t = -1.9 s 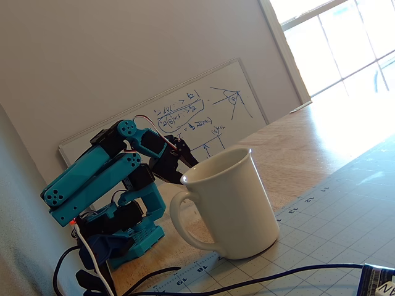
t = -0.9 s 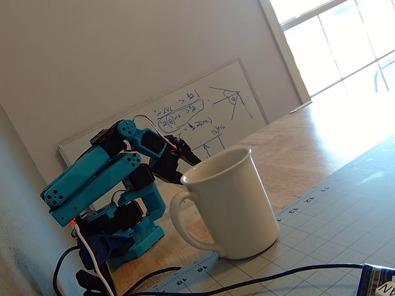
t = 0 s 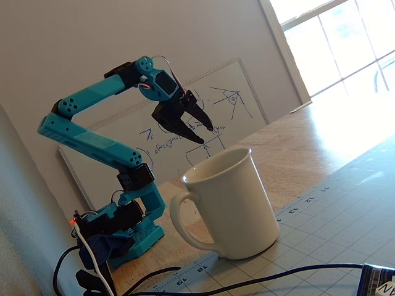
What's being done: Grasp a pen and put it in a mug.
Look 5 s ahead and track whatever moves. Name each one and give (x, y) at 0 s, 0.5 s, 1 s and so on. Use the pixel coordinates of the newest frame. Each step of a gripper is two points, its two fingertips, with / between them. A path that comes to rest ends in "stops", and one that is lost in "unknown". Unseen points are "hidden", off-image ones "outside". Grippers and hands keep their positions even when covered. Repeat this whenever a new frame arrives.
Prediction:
dark blue pen with silver ends: hidden hidden hidden hidden hidden hidden hidden hidden (202, 148) (201, 127) (209, 109)
gripper: (207, 142)/(212, 134) (213, 137)/(224, 125) (221, 144)/(235, 134) (220, 159)/(236, 151) (218, 164)/(235, 157) (219, 169)/(235, 162) (220, 171)/(225, 169) (222, 170)/(225, 168) (209, 154)/(212, 152) (218, 124)/(219, 122) (229, 94)/(229, 92)

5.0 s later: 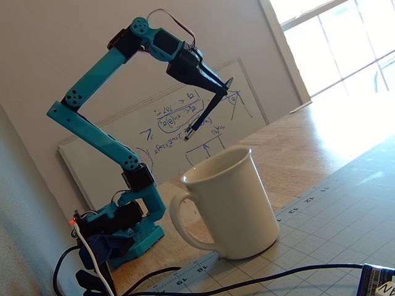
dark blue pen with silver ends: (209, 109) (207, 61) (181, 46) (190, 88) (212, 125) (230, 163) (237, 181) stops
gripper: (229, 94)/(229, 92) (217, 27)/(218, 27) outside (192, 43)/(196, 43) (221, 92)/(224, 91) (222, 91)/(229, 90) (223, 57)/(228, 55) (237, 69)/(237, 64) (215, 104)/(216, 100) (210, 164)/(211, 161) (213, 187)/(214, 186)

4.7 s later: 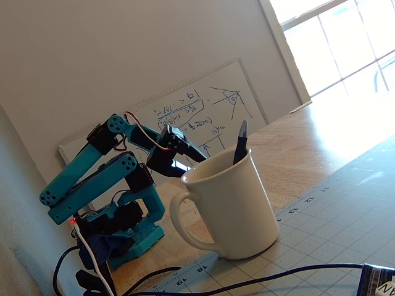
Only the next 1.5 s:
gripper: (212, 176)/(213, 175) (213, 190)/(214, 188) stops

